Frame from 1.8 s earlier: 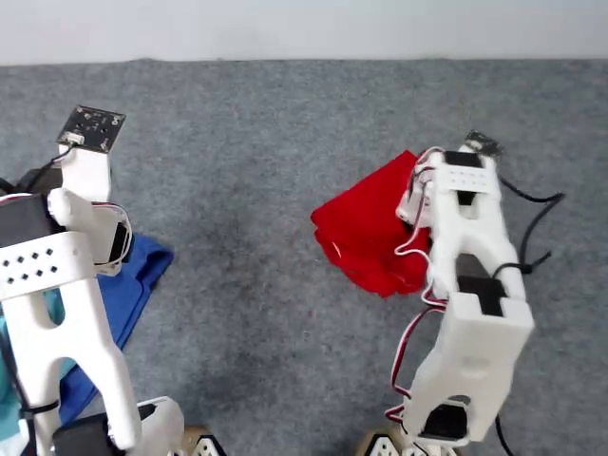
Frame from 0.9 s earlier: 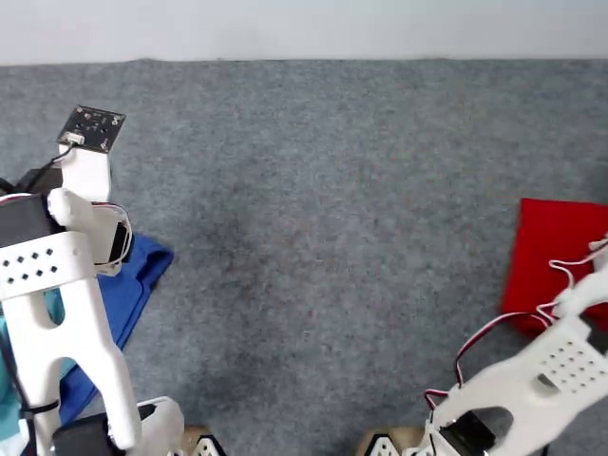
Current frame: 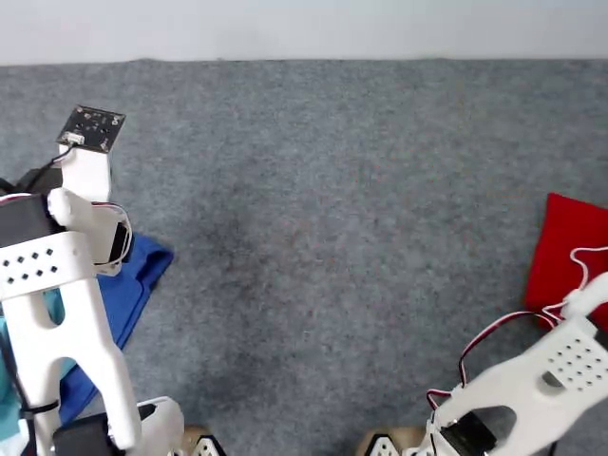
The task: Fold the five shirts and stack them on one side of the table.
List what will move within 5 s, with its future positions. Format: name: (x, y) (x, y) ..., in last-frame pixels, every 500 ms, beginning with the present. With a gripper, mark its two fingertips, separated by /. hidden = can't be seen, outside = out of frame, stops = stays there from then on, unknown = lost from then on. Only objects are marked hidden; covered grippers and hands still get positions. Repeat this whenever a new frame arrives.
red folded shirt: (575, 269) (575, 270) (574, 271) (571, 275) (568, 281) stops
left gripper: (103, 255)/(118, 258) (103, 255)/(118, 258) (103, 255)/(118, 258) (103, 255)/(118, 258) (103, 255)/(118, 258) (103, 261)/(121, 265) (100, 271)/(138, 277) (17, 309)/(59, 310) (8, 322)/(40, 320) (6, 318)/(28, 315) (30, 285)/(43, 283)
right gripper: outside outside outside outside outside outside (524, 333)/(546, 339) (505, 350)/(523, 356) stops

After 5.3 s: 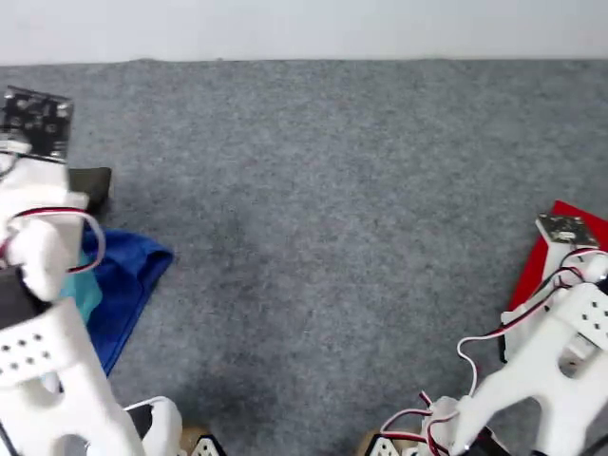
teal printed shirt: (40, 302) (179, 272) (242, 262) (261, 261) (261, 261) (261, 261) (261, 261) (259, 262) (255, 256) (302, 222) (331, 202)
left gripper: (55, 262)/(67, 264) (240, 245)/(250, 250) (287, 225)/(308, 242) (182, 206)/(226, 215) (67, 224)/(105, 225) (33, 263)/(64, 260) (36, 300)/(72, 294) (52, 318)/(87, 314) (53, 318)/(89, 315) (65, 314)/(104, 314) (110, 309)/(149, 316)
right gripper: (503, 350)/(521, 356) (496, 356)/(514, 362) (494, 357)/(513, 363) (470, 349)/(491, 351) (406, 324)/(431, 319) (337, 292)/(363, 284) (302, 289)/(323, 279) (308, 303)/(319, 297) (346, 207)/(357, 203) (430, 167)/(439, 169) (480, 146)/(489, 152)

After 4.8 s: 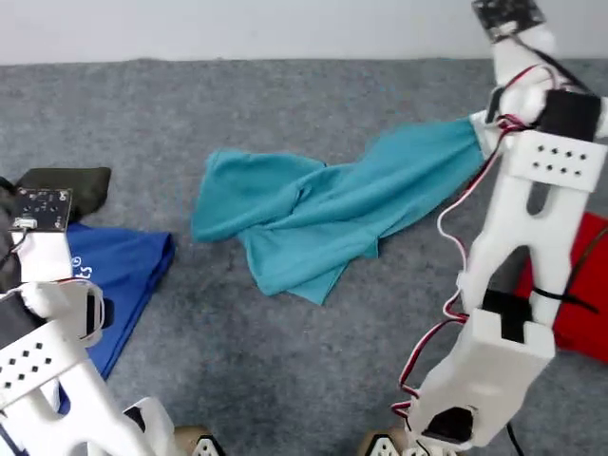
teal printed shirt: (331, 201) (333, 202) (334, 203) (334, 203) (334, 203) (334, 204) (330, 197) (323, 184) (316, 171) (303, 180) (307, 200)
left gripper: (72, 312)/(112, 313) (167, 306)/(204, 321) (253, 300)/(287, 325) (296, 290)/(325, 318) (301, 290)/(329, 319) (305, 285)/(321, 300) (263, 240)/(272, 248) (189, 169)/(199, 179) (115, 98)/(125, 109) (57, 85)/(71, 97) (51, 91)/(67, 103)
right gripper: (480, 142)/(488, 148) (481, 152)/(490, 157) (483, 160)/(492, 164) (483, 160)/(492, 164) (483, 160)/(492, 164) (481, 162)/(491, 167) (497, 150)/(507, 154) (523, 127)/(534, 130) (550, 104)/(561, 106) (553, 109)/(564, 112) (562, 135)/(573, 137)

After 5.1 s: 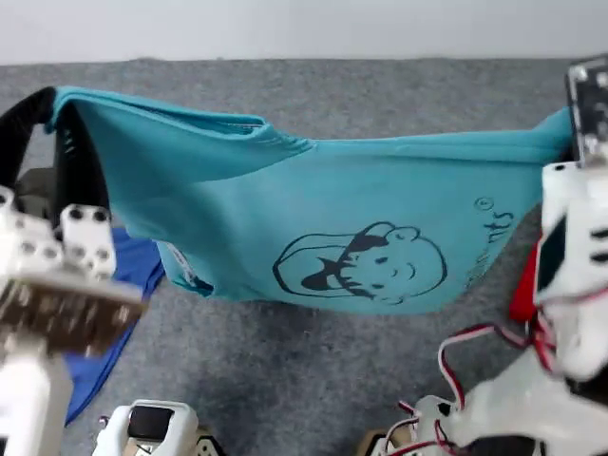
teal printed shirt: (309, 204) (313, 214) (349, 258) (367, 292) (364, 302) stops
left gripper: (52, 91)/(68, 104) (85, 86)/(96, 101) (71, 102)/(91, 123) (112, 166)/(141, 190) (232, 246)/(259, 268) (331, 242)/(349, 265) (381, 250)/(396, 274) (389, 263)/(402, 287) (380, 276)/(393, 298) (346, 287)/(359, 308) (313, 298)/(326, 318)
right gripper: (565, 140)/(576, 142) (541, 173)/(553, 177) (527, 201)/(537, 206) (509, 249)/(519, 254) (494, 312)/(505, 317) (490, 328)/(502, 333) (490, 328)/(501, 334) (488, 332)/(499, 337) (488, 333)/(499, 339) (491, 332)/(502, 338) (494, 332)/(505, 337)

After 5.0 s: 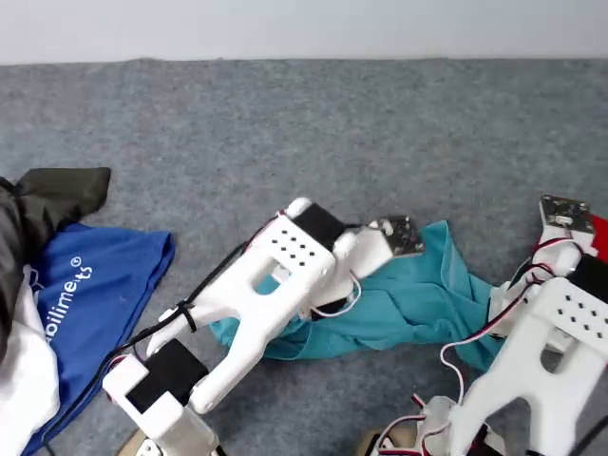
left gripper: (313, 298)/(326, 318) (309, 302)/(327, 329) (288, 288)/(307, 313) (289, 299)/(303, 318) (276, 293)/(287, 304) (281, 309)/(291, 321) (286, 339)/(297, 357) (284, 351)/(297, 374) (281, 347)/(293, 364) (281, 341)/(291, 353) (284, 339)/(294, 350)

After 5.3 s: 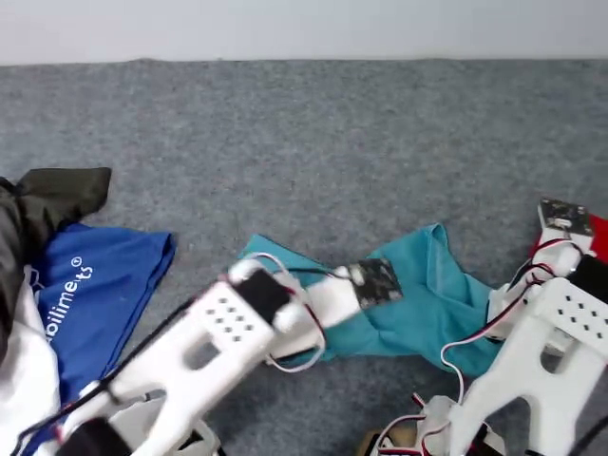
teal printed shirt: (365, 303) (343, 292) (322, 280) (312, 283) (309, 295) (307, 306) (288, 302) (288, 302) (282, 301) stops
left gripper: (286, 337)/(295, 348) (226, 279)/(234, 290) (166, 221)/(174, 231) (138, 224)/(147, 234) (131, 268)/(144, 278) (103, 267)/(116, 279) (78, 261)/(91, 272) (78, 261)/(91, 272) (60, 270)/(76, 282) stops
right gripper: (492, 333)/(503, 338) (485, 315)/(496, 320) (478, 298)/(489, 303) (457, 307)/(471, 310) (427, 333)/(447, 333) (404, 350)/(428, 339) (339, 367)/(365, 351) (290, 397)/(318, 383) (266, 393)/(286, 381) (262, 409)/(280, 398) (262, 432)/(280, 422)

